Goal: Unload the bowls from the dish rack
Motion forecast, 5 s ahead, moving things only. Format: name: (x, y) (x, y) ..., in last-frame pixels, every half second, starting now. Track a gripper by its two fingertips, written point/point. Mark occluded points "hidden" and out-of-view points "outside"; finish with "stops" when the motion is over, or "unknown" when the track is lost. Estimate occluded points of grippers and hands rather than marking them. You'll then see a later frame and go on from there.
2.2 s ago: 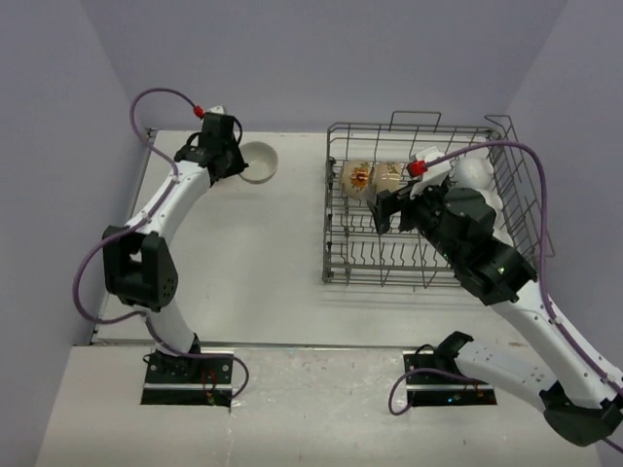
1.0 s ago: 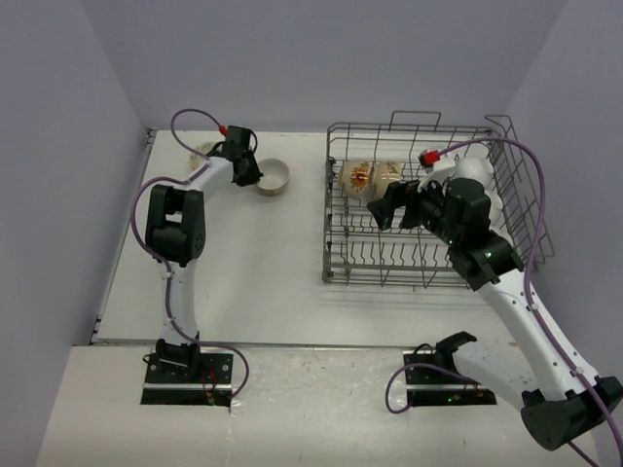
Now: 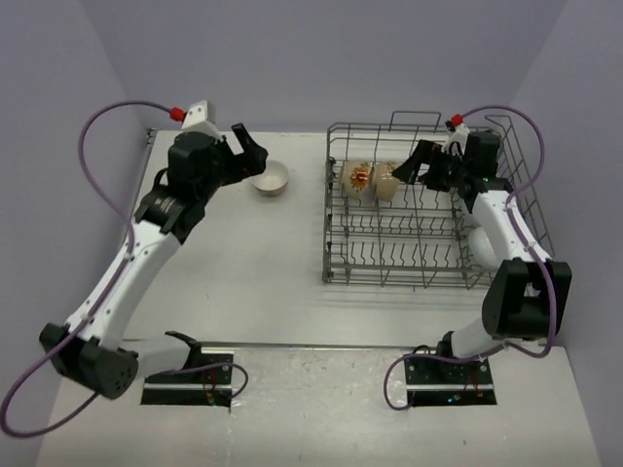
robot's left gripper: (230, 160)/(264, 150) (209, 205)/(245, 205) (210, 222)/(246, 223) stops
robot's right gripper: (394, 173)/(418, 179) (394, 174)/(407, 181) (390, 174)/(396, 181) (391, 171)/(395, 178) (391, 171)/(395, 179) (389, 169)/(396, 176) (392, 164)/(399, 169) (386, 164)/(392, 168) (383, 170)/(386, 173) stops

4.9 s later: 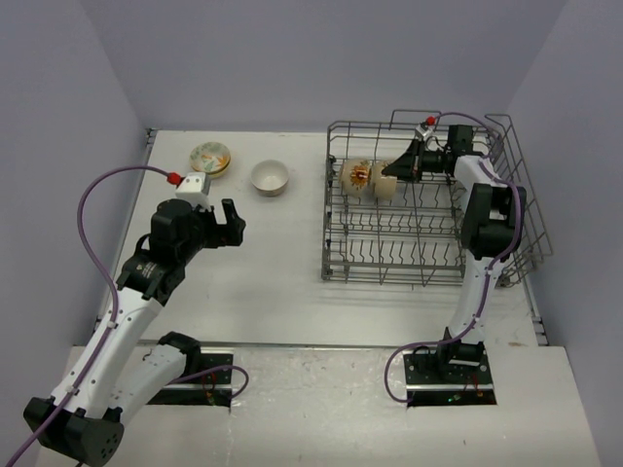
beige bowl with small floral motif: (384, 180) (384, 179) (384, 177) (384, 173) (388, 163) (391, 154) (368, 157) (347, 174) (354, 196) (346, 205) (337, 211)
robot's left gripper: (208, 221)/(243, 222) (208, 220)/(243, 221) (207, 220)/(242, 221) (207, 220)/(242, 221) (206, 220)/(242, 220) (207, 220)/(242, 220) (207, 220)/(242, 220) (199, 170)/(237, 167) (223, 156)/(259, 155) (270, 157)/(305, 162) (295, 183)/(326, 191)
robot's right gripper: (382, 173)/(383, 174) (383, 172)/(383, 173) (383, 170)/(383, 171) (384, 168)/(384, 169) (385, 165)/(385, 166) (395, 147)/(394, 147) (378, 152)/(378, 152) (327, 200)/(328, 198) (335, 229)/(336, 227) (324, 243)/(324, 241) (325, 252)/(325, 250)

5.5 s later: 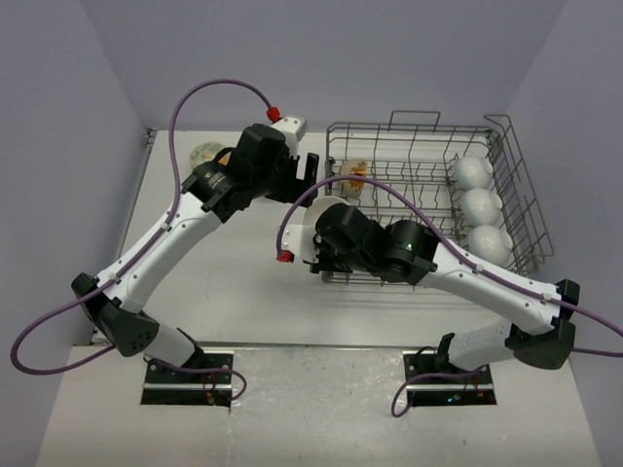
beige bowl with small floral motif: (328, 218) (319, 218) (316, 213) (311, 205) (295, 188) (285, 179) (276, 173) (267, 167) (267, 169) stops
robot's left gripper: (284, 184)/(317, 193) (289, 183)/(322, 192) (310, 196)/(316, 197) (308, 193)/(312, 194) (278, 182)/(281, 183) (242, 165)/(244, 165) (246, 164)/(248, 163) (246, 167)/(248, 167) (249, 173)/(251, 173) (248, 169)/(257, 166) (229, 165)/(257, 154)
robot's right gripper: (325, 250)/(325, 248) (323, 245)/(323, 243) (322, 238)/(322, 236) (319, 231)/(319, 229) (313, 217)/(322, 192) (345, 222)/(376, 187) (364, 234)/(398, 201) (361, 239)/(393, 205) (360, 241)/(392, 206) (359, 242)/(390, 207) (359, 198)/(390, 187)

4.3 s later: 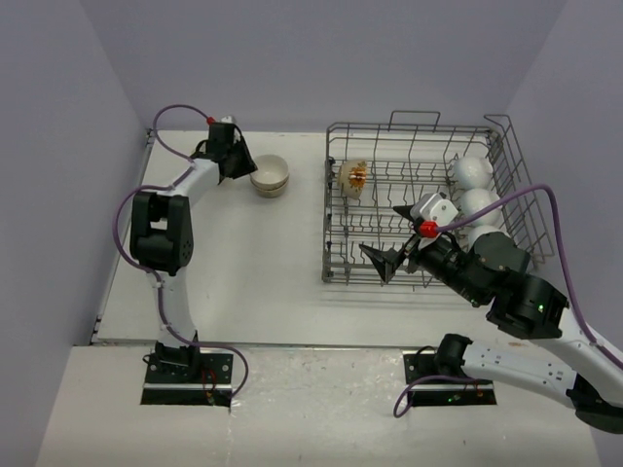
robot's left gripper: (249, 171)/(256, 168) (239, 170)/(260, 162) (210, 167)/(241, 155) (201, 208)/(235, 207) (206, 218)/(239, 219) stops
robot's right gripper: (359, 242)/(390, 207) (365, 211)/(401, 190) (362, 177)/(387, 179) (363, 169)/(377, 175) (356, 174)/(363, 181) (357, 173)/(362, 179) (362, 162)/(372, 167) (355, 165)/(363, 170) (350, 171)/(353, 174) stops

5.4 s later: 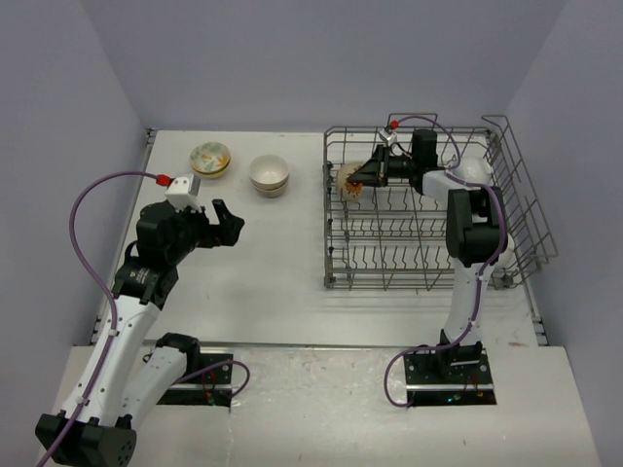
beige bowl with sunflower: (349, 182) (353, 177) (355, 174) (355, 179) (358, 167) (364, 141) (351, 162) (336, 194) (336, 193) (320, 188) (276, 157)
robot's left gripper: (209, 219)/(242, 220) (209, 219)/(242, 220) (209, 219)/(242, 220) (209, 219)/(242, 220) (209, 219)/(242, 220) (210, 215)/(243, 215) (250, 119)/(287, 119) (300, 168)/(335, 175) (317, 188)/(326, 190) (309, 187)/(311, 187) (242, 147)/(244, 147)
robot's right gripper: (349, 179)/(349, 180) (351, 175)/(351, 176) (356, 166)/(356, 167) (355, 175)/(355, 176) (359, 163)/(359, 163) (364, 151)/(364, 151) (314, 196)/(315, 195) (327, 222)/(328, 220) (329, 217)/(329, 216) (322, 228)/(334, 191) (351, 215)/(382, 183)

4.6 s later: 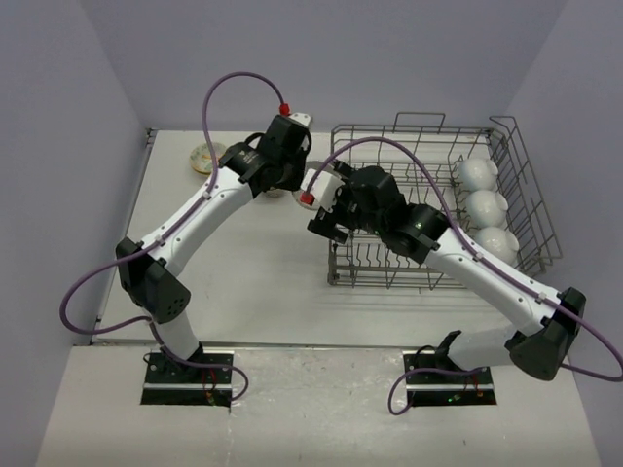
beige bowl with sunflower: (314, 186) (262, 146) (269, 162) stops
robot's left gripper: (295, 180)/(297, 181) (244, 152)/(245, 152) (254, 165)/(255, 165) (253, 170)/(258, 169) (246, 164)/(259, 160) (249, 164)/(253, 162) (241, 169)/(251, 166) (216, 137)/(249, 126) (211, 215)/(246, 217) (219, 234)/(253, 238) (221, 235)/(254, 239)
robot's right gripper: (324, 220)/(340, 183) (358, 221)/(390, 190) (358, 227)/(390, 196) (358, 228)/(390, 197) (357, 229)/(388, 198) (357, 228)/(388, 198) (359, 223)/(392, 195) (385, 198)/(424, 188) (419, 186)/(455, 182) (445, 172)/(476, 160) (453, 180)/(482, 166)

